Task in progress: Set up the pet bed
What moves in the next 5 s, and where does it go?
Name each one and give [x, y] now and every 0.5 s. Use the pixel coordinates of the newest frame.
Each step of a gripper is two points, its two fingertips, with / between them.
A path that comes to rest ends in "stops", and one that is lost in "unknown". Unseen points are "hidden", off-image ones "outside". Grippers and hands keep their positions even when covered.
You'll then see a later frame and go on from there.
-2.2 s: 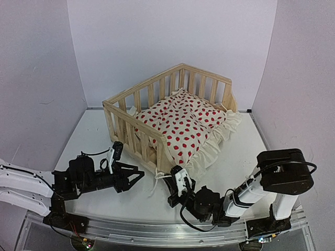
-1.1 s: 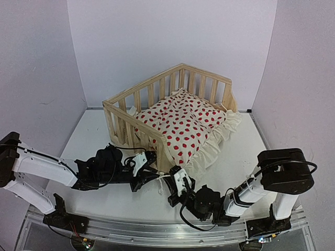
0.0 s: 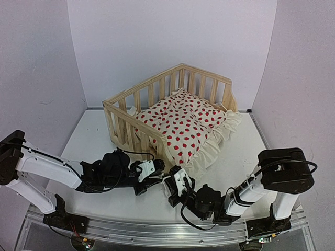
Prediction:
robot's left gripper: [160, 173]/[162, 179] [161, 172]/[162, 175] [161, 167]/[164, 173] [157, 164]/[160, 170] [162, 167]/[164, 173] [163, 168]/[165, 175] [160, 167]/[162, 174] [162, 168]/[164, 175] [164, 169]/[166, 178] [164, 171]/[165, 172] [164, 168]/[164, 168]
robot's right gripper: [163, 177]/[163, 177] [163, 177]/[163, 177] [164, 179]/[164, 179] [168, 174]/[168, 174] [167, 175]/[167, 175] [166, 176]/[166, 176] [167, 174]/[167, 174] [165, 175]/[165, 175] [165, 174]/[165, 174] [165, 173]/[165, 173] [171, 187]/[179, 180]

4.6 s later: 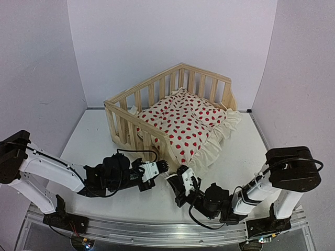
robot's left gripper: [164, 169]/[164, 169] [163, 167]/[163, 167] [164, 167]/[164, 167] [164, 168]/[164, 168] [162, 163]/[162, 163] [152, 161]/[161, 171] [152, 169]/[162, 174] [161, 171]/[161, 171] [160, 175]/[166, 180] [164, 182]/[164, 182] [167, 180]/[167, 180]
robot's right gripper: [168, 177]/[170, 175] [171, 190]/[179, 181] [164, 188]/[172, 183] [165, 175]/[166, 174] [172, 182]/[173, 182] [173, 183]/[173, 183] [173, 183]/[173, 182] [173, 182]/[173, 182] [173, 182]/[173, 182] [170, 186]/[177, 182] [174, 199]/[186, 189]

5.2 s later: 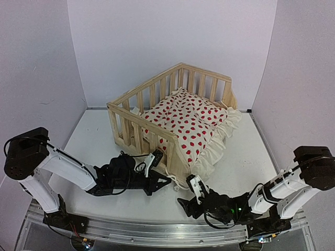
wooden pet bed frame: [171, 123] [171, 123] [170, 122] [169, 122] [169, 122] [169, 122] [167, 122] [166, 121] [166, 121] [170, 128] [176, 140]
strawberry-print cushion with ties: [189, 129] [189, 129] [187, 129] [187, 129] [187, 129] [186, 130] [185, 130] [184, 131] [184, 131] [187, 135] [193, 144]
robot's left gripper: [170, 180]/[170, 180] [170, 181]/[171, 181] [170, 181]/[171, 181] [169, 179]/[170, 179] [158, 171]/[158, 171] [145, 166]/[145, 166] [138, 164]/[138, 164] [120, 156]/[134, 161] [104, 151]/[121, 152] [85, 130]/[102, 129] [84, 137]/[103, 134]
robot's right gripper: [178, 199]/[191, 190] [175, 201]/[191, 191] [168, 190]/[183, 183] [175, 186]/[175, 186] [181, 190]/[181, 190] [192, 192]/[192, 192] [210, 190]/[210, 190] [185, 173]/[203, 156] [144, 147]/[154, 137] [170, 154]/[172, 151] [207, 180]/[208, 176]

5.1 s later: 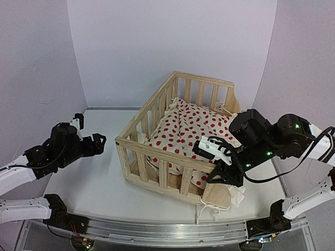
strawberry-print cushion with ties: [194, 146] [196, 146] [196, 146] [196, 146] [196, 146] [196, 146] [199, 147] [202, 148] stops
robot's left gripper: [86, 141]/[105, 138] [109, 144]/[122, 141] [131, 148]/[135, 143] [138, 146]/[139, 145] [140, 145]/[140, 144] [139, 143]/[140, 142] [132, 145]/[134, 141] [125, 147]/[128, 145] [133, 157]/[133, 159] [137, 157]/[137, 161] [139, 160]/[139, 166]
robot's right gripper: [207, 181]/[208, 176] [208, 161]/[215, 143] [173, 122]/[186, 112] [153, 139]/[161, 128] [146, 139]/[153, 130] [155, 148]/[162, 138] [169, 142]/[169, 141] [185, 151]/[185, 151] [169, 154]/[169, 154] [163, 155]/[163, 155] [159, 151]/[159, 151]

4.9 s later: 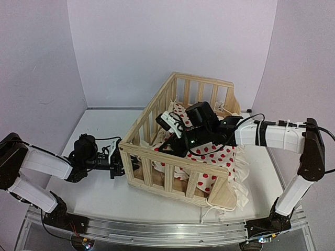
robot's left gripper: [138, 160]/[139, 166] [138, 160]/[139, 165] [138, 157]/[138, 157] [133, 150]/[133, 150] [124, 144]/[125, 146] [120, 159]/[125, 165] [133, 154]/[136, 161] [127, 154]/[127, 155] [116, 138]/[116, 138] [106, 155]/[111, 156] [112, 171]/[113, 173]
robot's right gripper: [159, 151]/[159, 151] [158, 154]/[158, 154] [158, 155]/[158, 155] [160, 150]/[161, 150] [160, 148]/[160, 148] [162, 150]/[162, 150] [162, 150]/[162, 150] [166, 147]/[166, 147] [165, 147]/[165, 147] [166, 152]/[166, 152] [162, 165]/[162, 165]

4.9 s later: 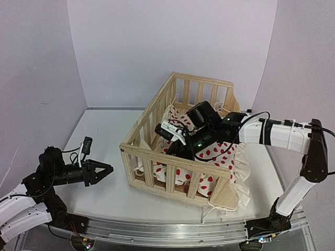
robot's left gripper: [111, 167]/[112, 169] [127, 187]/[128, 192] [136, 179]/[140, 186] [138, 176]/[146, 182] [136, 170]/[139, 172] [133, 168]/[135, 169] [135, 165]/[140, 168] [139, 161]/[140, 161] [140, 174]/[140, 174] [126, 168]/[126, 168] [126, 161]/[127, 161]
robot's right gripper: [162, 164]/[162, 163] [162, 164]/[162, 164] [162, 165]/[162, 165] [165, 163]/[165, 163] [164, 160]/[164, 159] [155, 160]/[155, 160] [156, 160]/[156, 160] [156, 161]/[156, 160] [156, 161]/[156, 161] [156, 159]/[156, 159] [155, 158]/[156, 157]

